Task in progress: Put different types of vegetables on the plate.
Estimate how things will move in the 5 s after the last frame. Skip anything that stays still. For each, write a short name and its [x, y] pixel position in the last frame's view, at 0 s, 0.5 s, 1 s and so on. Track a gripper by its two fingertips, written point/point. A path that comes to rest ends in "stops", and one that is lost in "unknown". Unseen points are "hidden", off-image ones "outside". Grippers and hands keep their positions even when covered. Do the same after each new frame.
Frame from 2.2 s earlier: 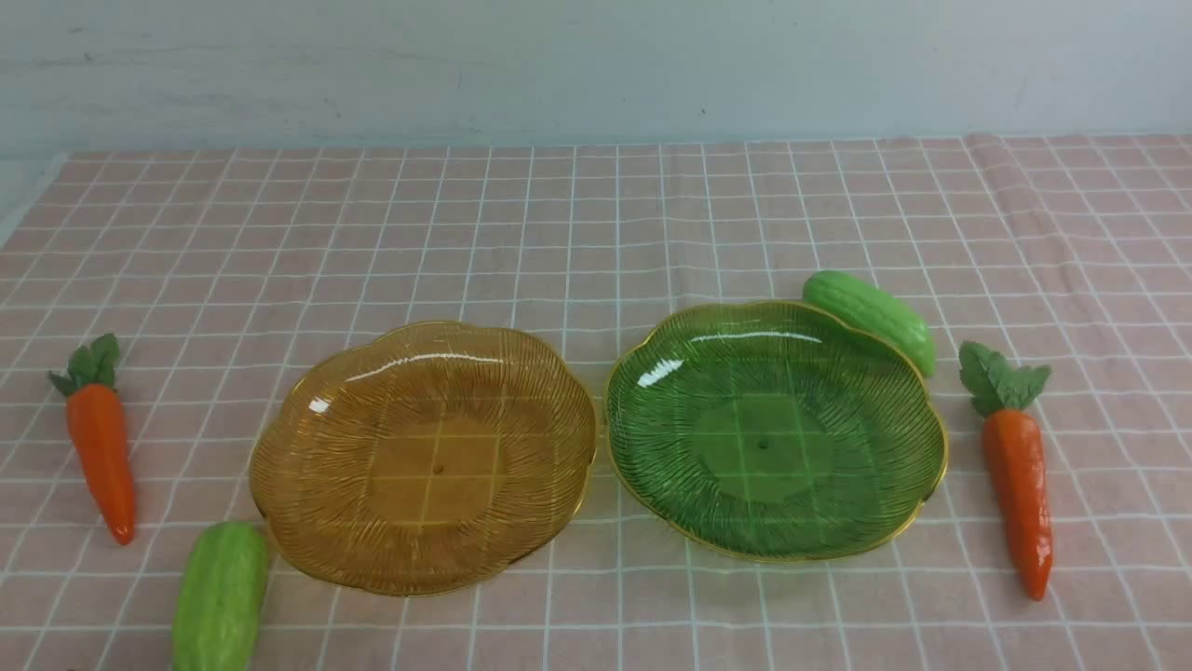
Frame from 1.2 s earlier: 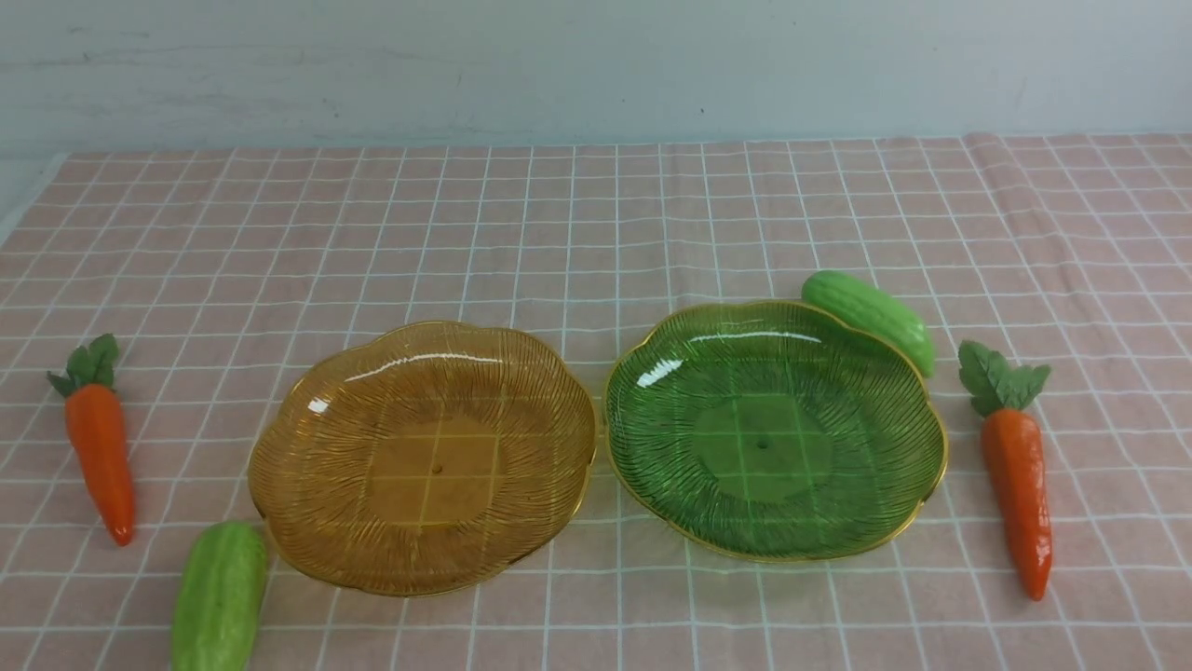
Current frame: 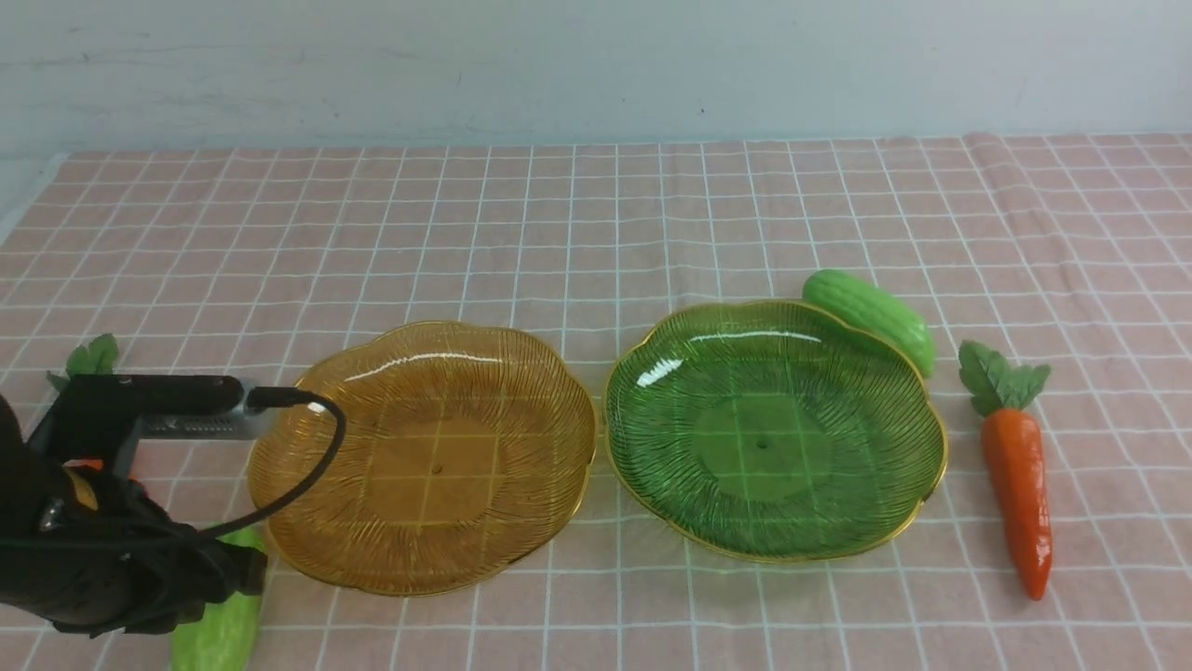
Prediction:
green gourd: [220, 604] [220, 604] [173, 604] [337, 410] [358, 481] [391, 465] stops
orange carrot: [99, 438] [99, 438] [99, 438] [99, 438] [99, 438] [99, 438] [99, 438] [117, 372] [454, 293] [702, 350] [740, 416]
orange carrot: [1013, 464] [1013, 464] [1013, 464] [1013, 464] [1013, 464] [1013, 464] [1013, 464] [1013, 464] [1013, 464] [1018, 465] [976, 398]
left gripper: [253, 587]/[157, 615] [263, 613]/[160, 619] [211, 634]/[123, 634] [376, 442]/[298, 449] [384, 440]/[283, 440] [126, 424]/[54, 420] [130, 453]/[63, 463] [149, 406]/[82, 414] [471, 340]/[416, 338] [720, 379]/[670, 375] [703, 360]/[662, 353]
right gripper: outside outside outside outside outside outside outside outside [1034, 479]/[1091, 485] [1019, 493]/[1079, 497] [958, 443]/[1019, 442]

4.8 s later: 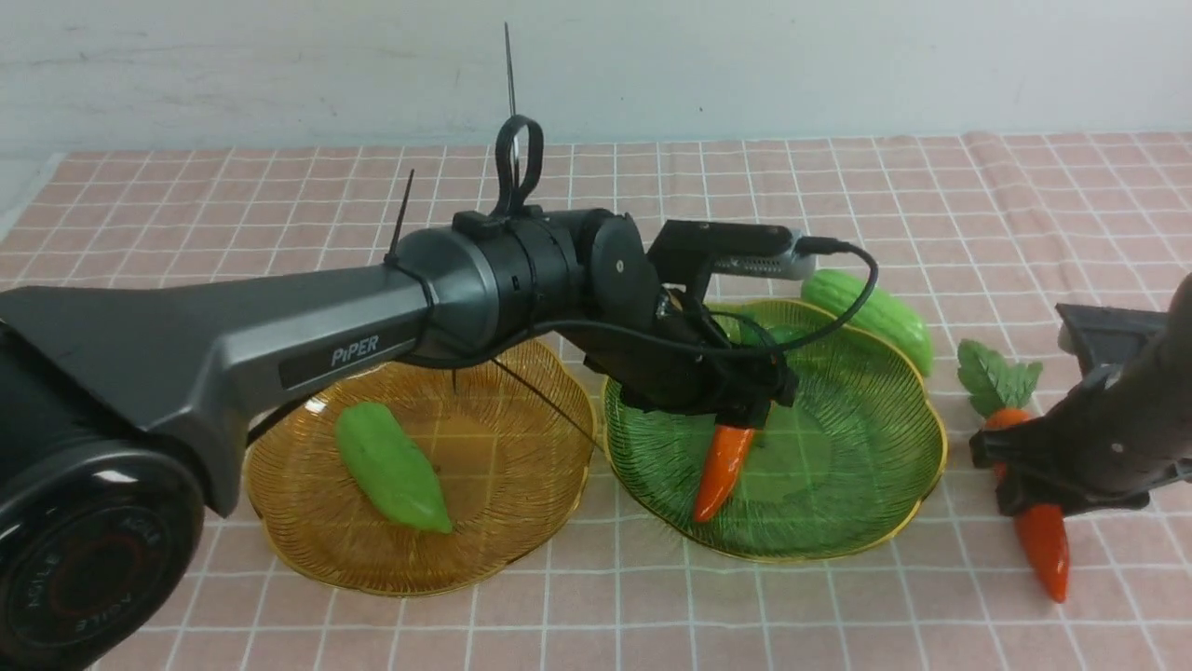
orange carrot: [1022, 466] [905, 296] [790, 431] stops
green gourd: [870, 321] [870, 321] [870, 321] [873, 321] [876, 321] [916, 286] [919, 234] [678, 252] [508, 427] [488, 436] [480, 440]
left gripper: [762, 419]/[712, 414] [615, 270]/[589, 261] [466, 244]/[443, 239] [434, 242]/[411, 236] [402, 240]/[380, 234] [349, 207]/[326, 201] [296, 164]/[272, 158] outside outside outside outside
right gripper: [1004, 507]/[1067, 509] [888, 347]/[946, 343] [797, 378]/[875, 369] [810, 343]/[888, 333] [822, 308]/[900, 296] [871, 264]/[946, 252] [878, 214]/[951, 203] [629, 221]/[711, 208] [462, 399]/[540, 378] outside outside

